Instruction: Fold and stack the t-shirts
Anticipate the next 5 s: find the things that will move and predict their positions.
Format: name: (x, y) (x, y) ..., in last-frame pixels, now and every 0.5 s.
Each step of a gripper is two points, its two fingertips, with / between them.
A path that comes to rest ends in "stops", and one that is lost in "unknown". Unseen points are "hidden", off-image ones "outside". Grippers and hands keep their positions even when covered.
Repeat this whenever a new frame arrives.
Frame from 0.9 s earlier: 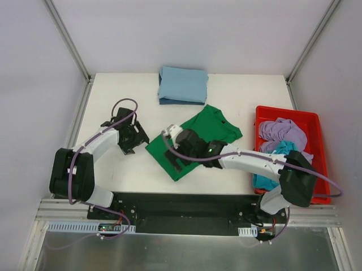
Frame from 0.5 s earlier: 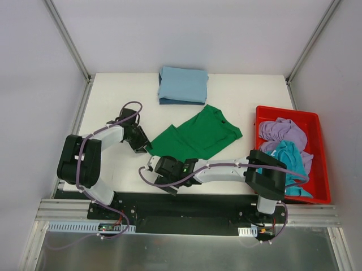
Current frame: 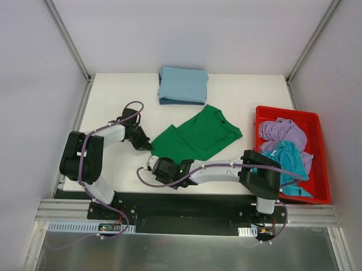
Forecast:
green t-shirt: (193, 142) (188, 145) (170, 153) (168, 154) (172, 151) (176, 149) (180, 148) (183, 152) (186, 156) stops
robot's left gripper: (152, 148)/(152, 148) (143, 144)/(143, 144) (125, 141)/(125, 140) (150, 124)/(150, 124) (172, 120)/(172, 120) (174, 123)/(190, 118) (184, 117)/(200, 113) (186, 126)/(201, 121) (164, 136)/(181, 131) (151, 144)/(169, 138) (159, 158)/(169, 153)
robot's right gripper: (173, 181)/(177, 173) (168, 182)/(168, 182) (149, 185)/(149, 185) (182, 163)/(182, 163) (200, 158)/(200, 158) (205, 159)/(218, 157) (194, 157)/(208, 153) (193, 151)/(208, 151) (199, 139)/(214, 138) (215, 139)/(231, 142) (203, 155)/(216, 159)

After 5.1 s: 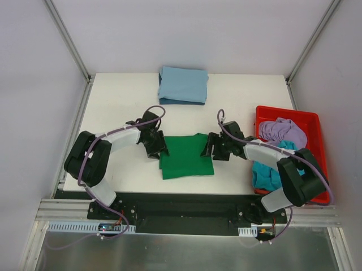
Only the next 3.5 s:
green t-shirt: (186, 156) (185, 156) (185, 129) (184, 97) (183, 80) (182, 78) (183, 82) (183, 84)
robot's left gripper: (161, 158)/(169, 154) (168, 156)/(169, 155) (172, 127)/(172, 127) (169, 82)/(170, 82) (167, 67)/(167, 67) (168, 76)/(168, 76) (156, 73)/(172, 70) (138, 79)/(156, 76)
robot's right gripper: (202, 155)/(213, 158) (197, 159)/(197, 159) (198, 131)/(198, 131) (199, 92)/(200, 92) (197, 78)/(198, 78) (197, 86)/(198, 86) (201, 75)/(215, 79) (206, 87)/(222, 89)

